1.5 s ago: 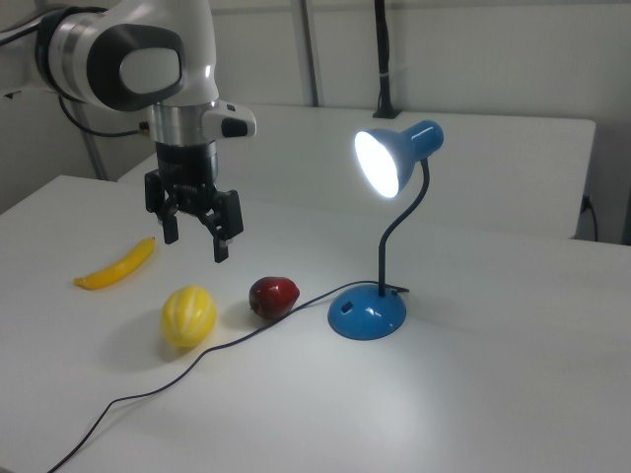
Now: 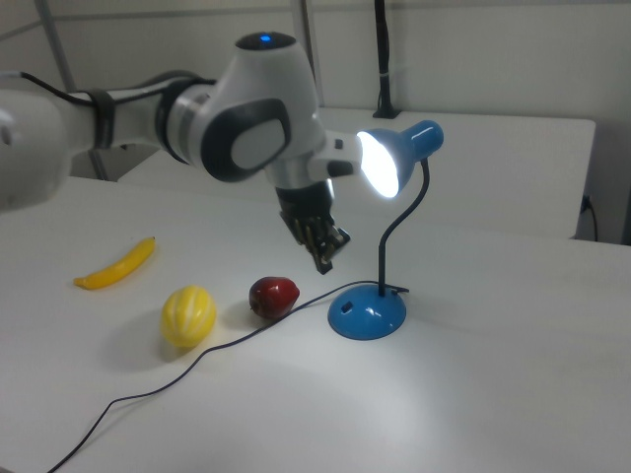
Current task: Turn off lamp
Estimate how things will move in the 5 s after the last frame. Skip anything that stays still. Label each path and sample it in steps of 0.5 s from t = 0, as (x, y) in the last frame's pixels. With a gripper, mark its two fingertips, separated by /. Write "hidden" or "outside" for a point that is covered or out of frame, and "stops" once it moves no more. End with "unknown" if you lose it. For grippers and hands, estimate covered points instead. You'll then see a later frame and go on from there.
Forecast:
robot gripper: (320, 270)/(325, 272) (328, 279)/(332, 281) (335, 287)/(339, 289) (342, 296)/(346, 298) (340, 302)/(344, 304) (338, 308)/(342, 310) (337, 312)/(341, 314) (339, 310)/(343, 312) (339, 310)/(343, 312) (338, 311)/(342, 313) (320, 304)/(324, 306)

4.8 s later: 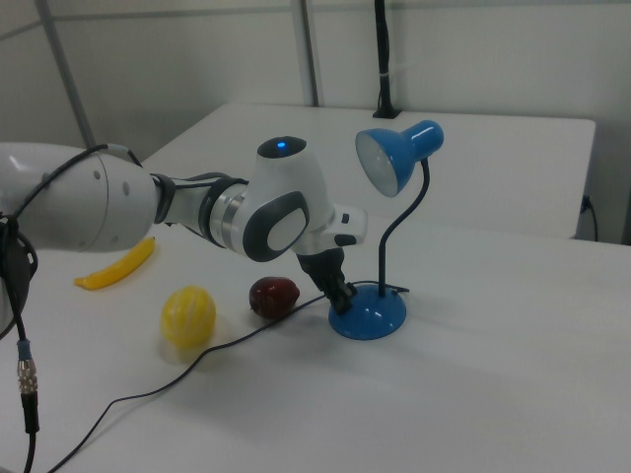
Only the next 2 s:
robot gripper: (337, 311)/(341, 313) (297, 294)/(301, 296) (256, 278)/(261, 279) (194, 252)/(221, 261) (156, 236)/(196, 250)

